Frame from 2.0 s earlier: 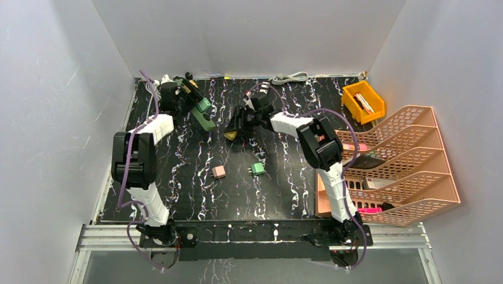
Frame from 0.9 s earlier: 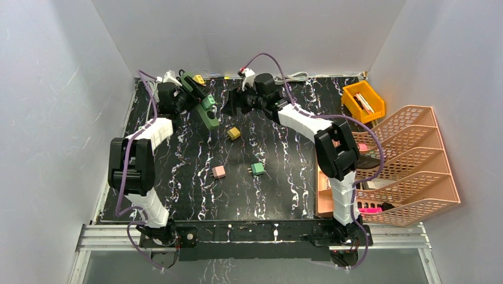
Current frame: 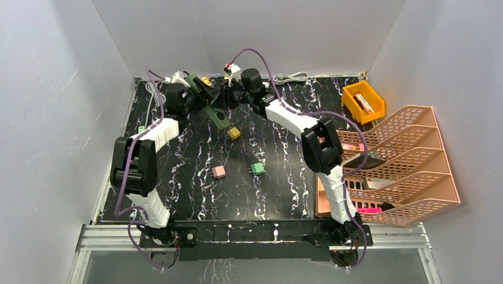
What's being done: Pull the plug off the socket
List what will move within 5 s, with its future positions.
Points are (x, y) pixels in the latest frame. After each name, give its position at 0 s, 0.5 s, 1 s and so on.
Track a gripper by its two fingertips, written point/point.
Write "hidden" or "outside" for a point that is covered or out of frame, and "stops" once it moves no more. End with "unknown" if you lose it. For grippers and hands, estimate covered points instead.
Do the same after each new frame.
green power strip: (207, 102) (217, 103) (201, 103) (196, 100) (189, 96) (187, 95) (187, 95) (189, 95) (204, 99) (222, 104) (229, 109)
green plug: (219, 100) (228, 102) (245, 100) (265, 133) (274, 169) (274, 184) (273, 173) (274, 166) stops
yellow plug: (206, 82) (214, 84) (198, 83) (192, 80) (184, 77) (182, 76) (182, 76) (184, 77) (199, 80) (219, 84) (229, 92)
robot's left gripper: (207, 99)/(217, 90) (214, 101)/(225, 92) (199, 102)/(210, 92) (188, 97)/(199, 86) (184, 93)/(194, 82) (185, 94)/(195, 83) (184, 94)/(195, 83) (188, 93)/(197, 82) (216, 102)/(225, 93) (229, 103)/(234, 98) (234, 109)/(240, 107)
robot's right gripper: (213, 105)/(216, 103) (224, 107)/(227, 105) (248, 101)/(251, 99) (270, 148)/(273, 148) (273, 176)/(276, 179) (270, 180)/(273, 183) (271, 166)/(275, 168) (268, 155)/(281, 162) (264, 115)/(281, 114) (240, 104)/(254, 98) (229, 80)/(242, 74)

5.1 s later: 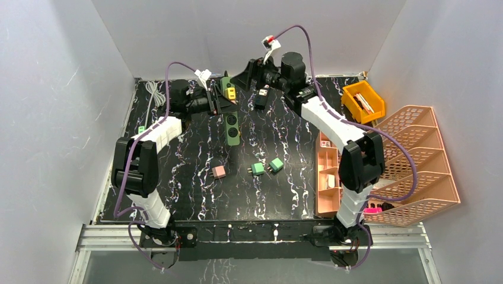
green power strip: (229, 111) (228, 111) (229, 112) (231, 112) (231, 109) (231, 106) (235, 102) (211, 104) (204, 106) stops
yellow plug: (230, 93) (230, 92) (231, 92) (232, 91) (232, 88) (235, 86) (243, 84) (248, 91) (250, 122) (251, 131) hidden
pink plug: (232, 104) (232, 103) (233, 103) (234, 103) (234, 100) (235, 99) (237, 95) (215, 96) (208, 97) stops
robot's left gripper: (233, 109)/(239, 107) (231, 109)/(239, 108) (230, 110)/(240, 108) (236, 114)/(244, 113) (240, 117)/(243, 116) (239, 114)/(242, 113) (236, 111)/(239, 110) (210, 114)/(214, 111) (207, 115)/(210, 112) stops
robot's right gripper: (230, 80)/(243, 74) (223, 95)/(232, 92) (226, 94)/(231, 94) (228, 93)/(233, 93) (228, 86)/(232, 86) (229, 86)/(234, 84) (240, 82)/(244, 83) (248, 93)/(252, 91) (247, 129)/(250, 129) (247, 128)/(250, 129) (249, 122)/(261, 121)

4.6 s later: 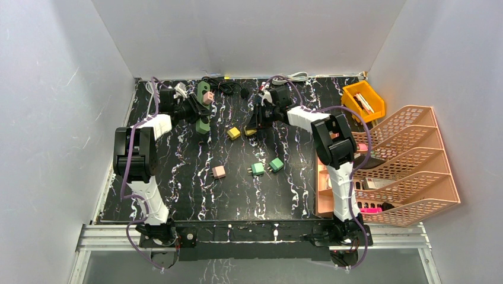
robot's right gripper: (247, 129)/(250, 129) (249, 122)/(260, 122) (233, 140)/(233, 140) (236, 144)/(236, 144) (230, 139)/(230, 139) (227, 123)/(240, 119) (220, 89)/(232, 93) (218, 99)/(229, 104) (211, 95)/(220, 100) (205, 101)/(213, 105) (210, 105)/(213, 106)

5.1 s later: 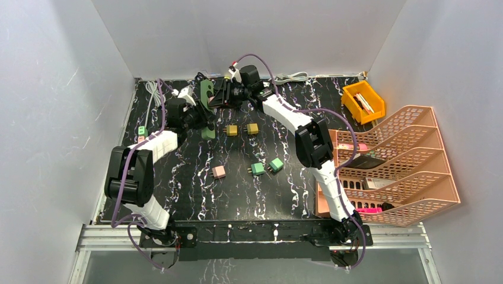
green power strip: (207, 109) (209, 105) (196, 110) (191, 99) (188, 97) (177, 104) (171, 106) stops
pink plug: (213, 100) (215, 97) (221, 96) (236, 132) (227, 149) (218, 160) (206, 167) (200, 175) (200, 180) stops
robot's left gripper: (211, 118)/(215, 116) (211, 114)/(216, 112) (198, 120)/(203, 118) (194, 107)/(198, 105) (183, 104)/(196, 97) (154, 82)/(172, 73) (141, 105)/(157, 91) (139, 120)/(153, 104) (140, 126)/(154, 109) (133, 128)/(146, 110) (134, 128)/(146, 110)
robot's right gripper: (210, 105)/(213, 106) (212, 102)/(216, 102) (219, 101)/(223, 101) (234, 137)/(237, 137) (222, 155)/(226, 155) (213, 162)/(217, 160) (200, 170)/(204, 168) (198, 182)/(204, 179) (191, 181)/(203, 174) (194, 170)/(204, 162) (228, 161)/(231, 159)

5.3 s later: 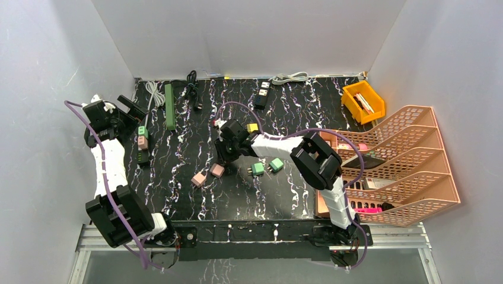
pink plug: (199, 180) (199, 180) (198, 180) (197, 180) (196, 181) (192, 181) (189, 179) stops
pink plug: (217, 170) (213, 178) stops
black power strip: (144, 147) (144, 147) (144, 147) (144, 147) (144, 147) (144, 147) (144, 147) (144, 147) (147, 146) (155, 145) (164, 144)
pink plug: (142, 142) (142, 142) (142, 142) (142, 142) (142, 142) (142, 142) (142, 142) (142, 142) (146, 141) (154, 140) (162, 139)
robot's left gripper: (134, 128)/(147, 111) (134, 128)/(147, 111) (134, 128)/(147, 111) (134, 128)/(147, 110) (135, 128)/(148, 110) (135, 129)/(148, 112) (130, 133)/(144, 115) (123, 145)/(138, 128) (139, 140)/(155, 127) (151, 141)/(158, 136) (163, 139)/(170, 133)
robot's right gripper: (219, 164)/(222, 162) (212, 170)/(216, 167) (205, 167)/(213, 159) (194, 182)/(202, 168) (197, 187)/(204, 175) (194, 183)/(197, 177) (192, 181)/(197, 177) (191, 171)/(202, 163) (184, 162)/(196, 151) (188, 166)/(200, 155) (182, 147)/(195, 139)

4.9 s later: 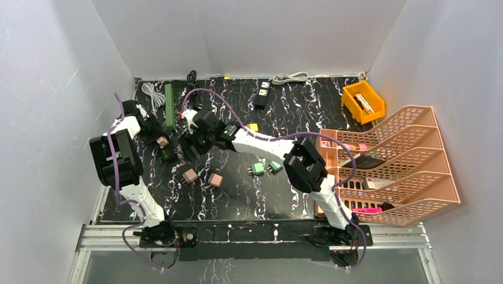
black power strip: (163, 146) (166, 138) (168, 134) (168, 135) (169, 135) (170, 134) (171, 134) stops
pink plug: (162, 141) (163, 134) (165, 130) (166, 131) (166, 130) (166, 129) (167, 130) stops
robot's left gripper: (160, 143)/(168, 137) (162, 132)/(170, 126) (165, 127)/(172, 121) (167, 129)/(174, 123) (166, 127)/(173, 121) (166, 126)/(173, 120) (167, 127)/(175, 121) (168, 127)/(176, 121) (169, 127)/(177, 121) (169, 127)/(176, 121) (157, 127)/(174, 114)
robot's right gripper: (185, 158)/(198, 147) (180, 142)/(192, 137) (172, 142)/(182, 139) (168, 154)/(180, 143) (174, 136)/(186, 129) (173, 135)/(182, 130) (175, 123)/(184, 123) (168, 129)/(177, 127) (165, 134)/(176, 132) (166, 135)/(175, 133) (167, 137)/(175, 137)

